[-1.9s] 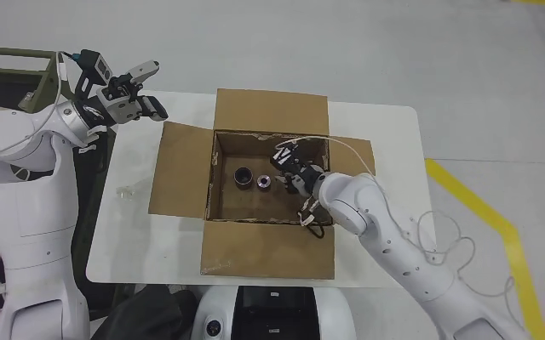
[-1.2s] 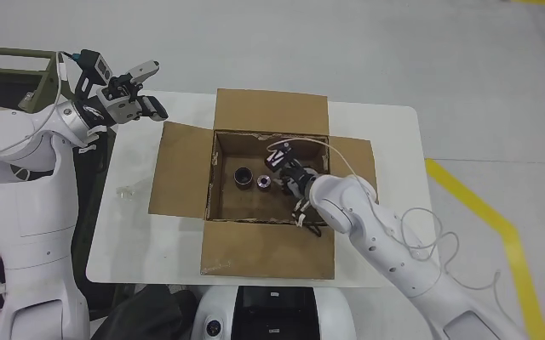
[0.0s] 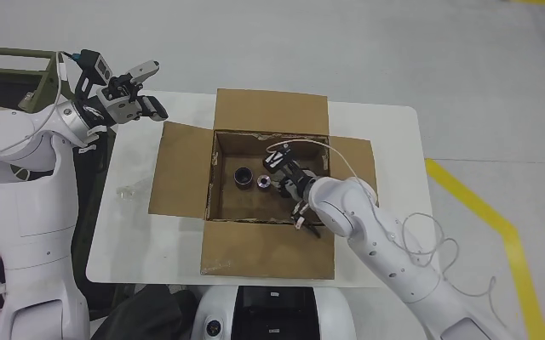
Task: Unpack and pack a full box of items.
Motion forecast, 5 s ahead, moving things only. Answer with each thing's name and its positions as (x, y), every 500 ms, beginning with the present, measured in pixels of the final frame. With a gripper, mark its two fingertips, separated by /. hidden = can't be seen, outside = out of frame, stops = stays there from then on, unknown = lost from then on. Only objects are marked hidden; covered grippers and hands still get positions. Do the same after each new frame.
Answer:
robot's right gripper: (269, 186)/(290, 166) (266, 195)/(291, 168) (308, 191)/(333, 157) (380, 178)/(388, 152) (395, 173)/(392, 166) (387, 172)/(385, 168) (387, 172)/(385, 168) (371, 173)/(367, 179) (374, 178)/(364, 179) (362, 192)/(351, 179) (323, 207)/(324, 188)

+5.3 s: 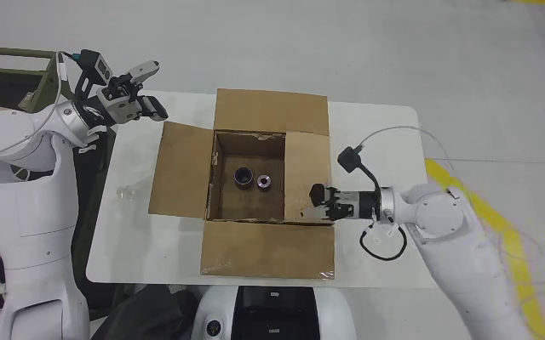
robot's left gripper: (169, 104)/(154, 62) (169, 104)/(154, 62) (169, 104)/(154, 62) (169, 104)/(154, 62) (169, 104)/(154, 62) (169, 104)/(154, 62) (142, 106)/(132, 73) (160, 127)/(150, 99) (176, 126)/(159, 95) (197, 118)/(179, 79) (221, 124)/(213, 88)
robot's right gripper: (302, 215)/(311, 193) (289, 225)/(302, 197) (334, 197)/(338, 176) (373, 178)/(372, 171) stops

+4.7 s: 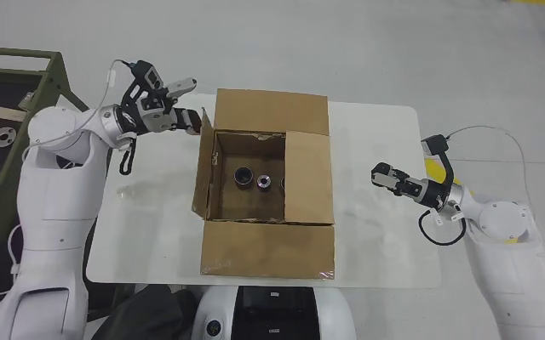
brown cardboard box: (266, 183) (267, 183) (268, 183) (269, 184) (269, 184) (269, 184) (269, 184) (269, 183) (270, 182) (270, 191) (269, 203)
robot's left gripper: (207, 120)/(192, 80) (231, 133)/(233, 101) (240, 144)/(254, 122) (237, 143)/(256, 125) (208, 104)/(213, 73) (197, 96)/(211, 66) (210, 101)/(231, 71) (220, 101)/(239, 68) (222, 96)/(229, 56) (225, 105)/(220, 60) (228, 129)/(225, 89)

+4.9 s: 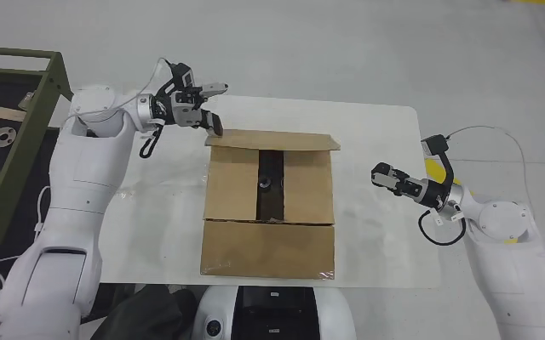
robot's left gripper: (227, 126)/(224, 84) (227, 143)/(226, 105) (225, 150)/(228, 116) (224, 151)/(229, 120) stops
robot's right gripper: (374, 177)/(373, 171) (374, 177)/(373, 171) (374, 177)/(373, 171) (374, 177)/(373, 171) (374, 177)/(373, 171) (374, 177)/(373, 171) (366, 189)/(366, 189) (351, 230)/(352, 228) (336, 246)/(338, 243) (331, 253)/(330, 246) (335, 259)/(330, 245)

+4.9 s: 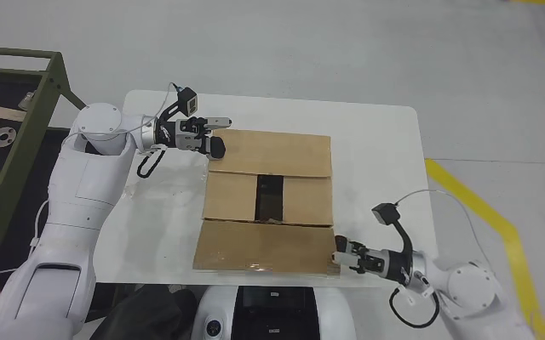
brown cardboard box: (267, 203) (269, 190) (270, 182) stops
robot's left gripper: (224, 151)/(229, 120) (224, 151)/(229, 120) (224, 151)/(229, 120) (224, 151)/(229, 120) (224, 151)/(229, 120) (224, 151)/(229, 120) (224, 151)/(229, 120) (224, 151)/(229, 120) (224, 151)/(229, 120) (224, 150)/(229, 120) (203, 140)/(193, 110)
robot's right gripper: (334, 258)/(330, 245) (343, 254)/(333, 237) (341, 234)/(329, 222) (334, 215)/(327, 206) (330, 184)/(324, 186) (333, 171)/(323, 181) (331, 164)/(322, 179) stops

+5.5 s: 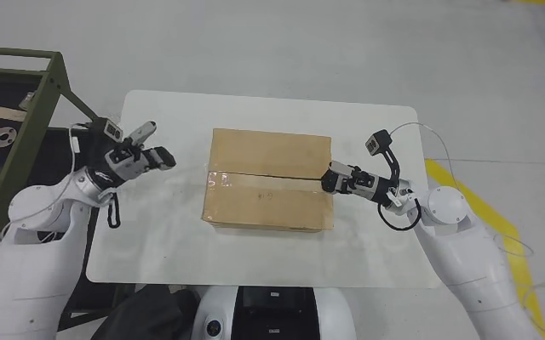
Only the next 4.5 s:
clear packing tape strip: (162, 184) (162, 184) (162, 184) (162, 184) (162, 184) (162, 184) (162, 181) (159, 170) (154, 155) (144, 145)
robot's left gripper: (175, 152)/(151, 124) (166, 167)/(150, 145) (165, 167)/(151, 146) (158, 182)/(128, 159) (179, 198)/(151, 177) (187, 181)/(163, 156) (191, 176)/(168, 151) (190, 160)/(183, 152) (190, 153)/(181, 144) (193, 148)/(181, 140)

